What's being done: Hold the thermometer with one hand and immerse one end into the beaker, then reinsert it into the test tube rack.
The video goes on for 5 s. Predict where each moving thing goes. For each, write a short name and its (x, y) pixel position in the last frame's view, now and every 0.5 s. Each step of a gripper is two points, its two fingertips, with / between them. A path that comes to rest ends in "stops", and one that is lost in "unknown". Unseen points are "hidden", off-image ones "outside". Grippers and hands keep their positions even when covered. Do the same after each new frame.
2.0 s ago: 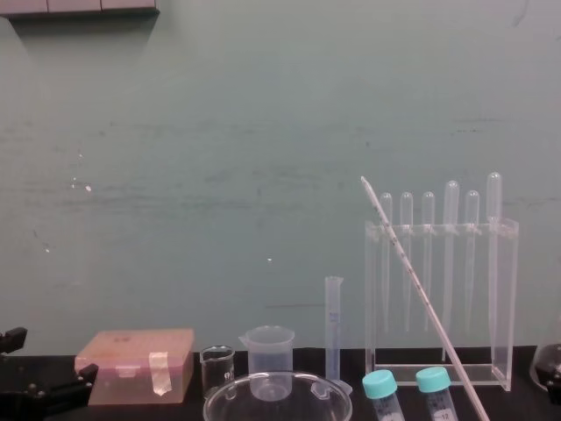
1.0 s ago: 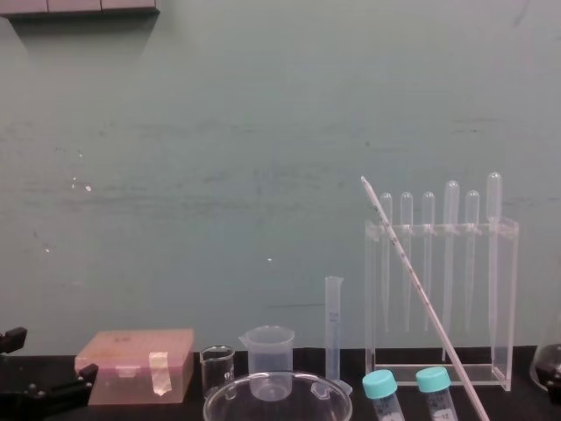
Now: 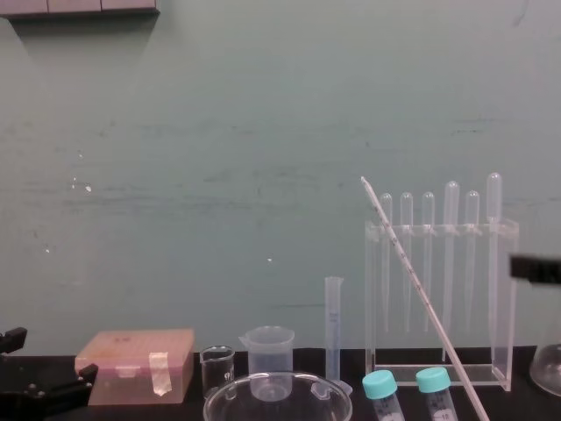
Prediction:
glass thermometer: (429, 308) (429, 308) (429, 308) (429, 308) (428, 308) (426, 308) (428, 296) (476, 255) (427, 187) (379, 118) (231, 183)
right gripper: (515, 267)/(536, 271) (423, 240)/(457, 236) (375, 262)/(420, 248) (363, 276)/(408, 258) (372, 272)/(400, 261) (387, 268)/(395, 264) (388, 249)/(396, 246) (445, 188)/(456, 186) outside outside (200, 31)/(209, 34)

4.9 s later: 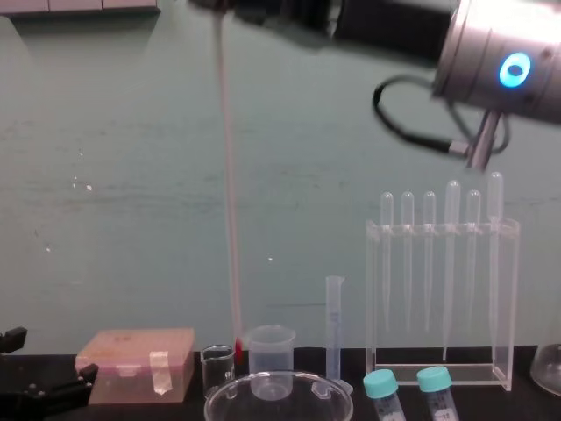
glass thermometer: (229, 171) (238, 231) (260, 261) (261, 258) (262, 256) (260, 257) (258, 260) (256, 261) stops
right gripper: (198, 0)/(207, 3) (207, 156)/(216, 157) (232, 204)/(241, 205) (233, 201)/(242, 201) (234, 199)/(242, 200) (232, 202)/(241, 203) (230, 207)/(238, 207) (228, 210)/(237, 210) (226, 213)/(235, 213) stops

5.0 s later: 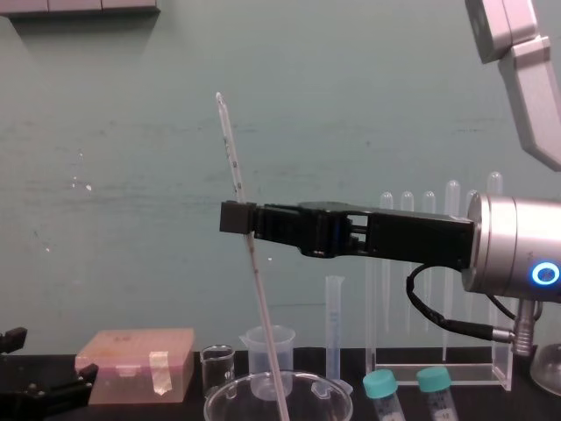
glass thermometer: (255, 265) (253, 267) (253, 268) (254, 268) (253, 266) (253, 266) (253, 266) (258, 236) (274, 162) (344, 143) (443, 178)
right gripper: (228, 217)/(237, 217) (226, 219)/(235, 219) (226, 222)/(235, 222) (227, 222)/(236, 222) (226, 219)/(235, 219) (226, 219)/(235, 219) (227, 218)/(236, 218) (228, 169)/(237, 170) outside outside outside

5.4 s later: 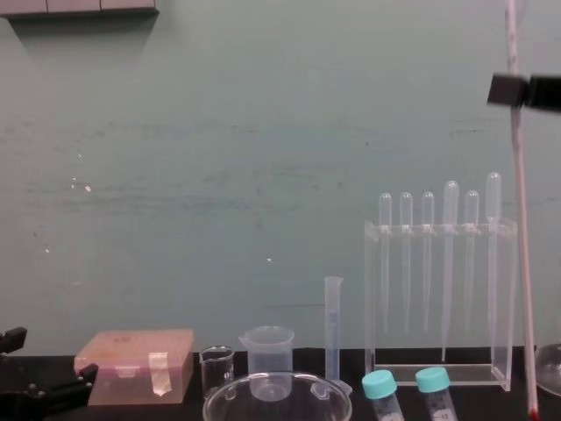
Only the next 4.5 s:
glass thermometer: (522, 207) (503, 230) (483, 252) (474, 269) (469, 283) (469, 286) (440, 303) (433, 307) stops
right gripper: (496, 89)/(507, 91) (476, 137)/(486, 137) (456, 184)/(465, 183) (447, 213)/(457, 211) (441, 237)/(452, 235) (439, 243)/(452, 239) (427, 244)/(450, 234) (466, 288)/(482, 278) (519, 342)/(523, 333) (559, 386)/(556, 377)

